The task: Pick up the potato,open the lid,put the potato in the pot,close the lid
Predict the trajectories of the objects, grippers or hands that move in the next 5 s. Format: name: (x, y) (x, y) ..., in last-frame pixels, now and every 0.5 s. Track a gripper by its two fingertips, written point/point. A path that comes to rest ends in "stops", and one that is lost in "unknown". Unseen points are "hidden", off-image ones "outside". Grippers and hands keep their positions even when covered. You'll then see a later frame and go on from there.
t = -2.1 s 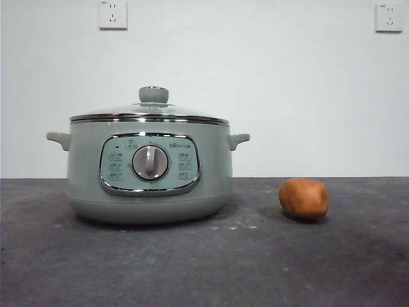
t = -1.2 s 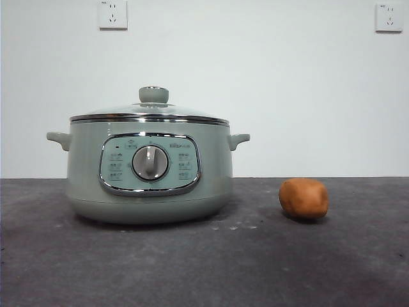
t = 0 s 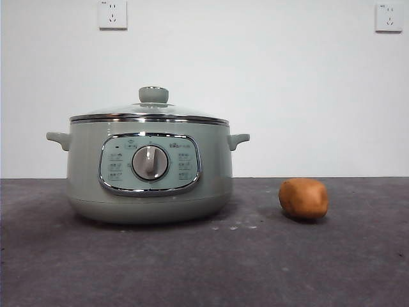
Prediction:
brown potato: (304, 198) (304, 198) (304, 198) (304, 198) (309, 151) (319, 69) hidden hidden hidden hidden hidden
glass pot lid with green knob: (150, 108) (150, 108) (150, 108) (150, 108) (150, 108) (150, 108) (150, 108) (150, 108) (150, 108) (144, 91) (121, 56)
left gripper: outside outside outside outside outside (22, 5)/(54, 0) (102, 52)/(140, 36) (131, 97)/(171, 88) (139, 102)/(170, 98) (134, 80)/(165, 77) (125, 52)/(158, 49)
right gripper: outside outside (311, 68)/(363, 96) (280, 165)/(330, 173) (284, 146)/(334, 148) (298, 61)/(347, 63) outside outside outside outside outside

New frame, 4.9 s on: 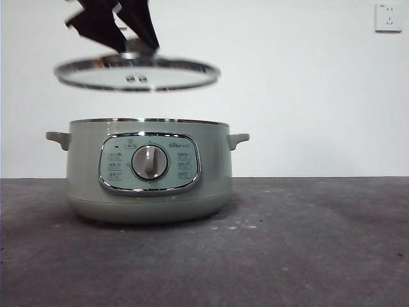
brown potato: hidden (269, 3) (166, 38) hidden hidden hidden hidden hidden hidden hidden hidden
glass pot lid with green knob: (137, 68) (60, 11) (35, 2) hidden hidden hidden (46, 3) (94, 33) (126, 83) (144, 94) (151, 106)
left gripper: (125, 52)/(158, 49) outside outside outside outside outside outside (81, 9)/(119, 6) (117, 68)/(150, 65) (135, 83)/(164, 80) (142, 99)/(171, 96)
right gripper: outside (250, 0)/(294, 2) (150, 28)/(185, 46) (141, 134)/(173, 142) (147, 157)/(181, 162) (138, 67)/(183, 82) outside outside outside outside outside

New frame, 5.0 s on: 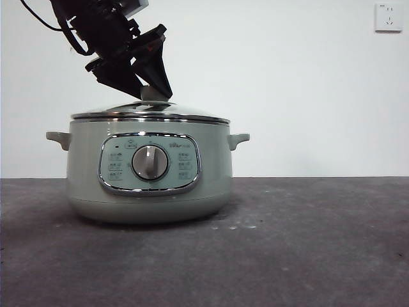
left gripper: (142, 100)/(171, 97) (141, 101)/(171, 98) (142, 100)/(172, 98) (134, 65)/(163, 58) (107, 16)/(139, 0) outside outside outside outside outside outside

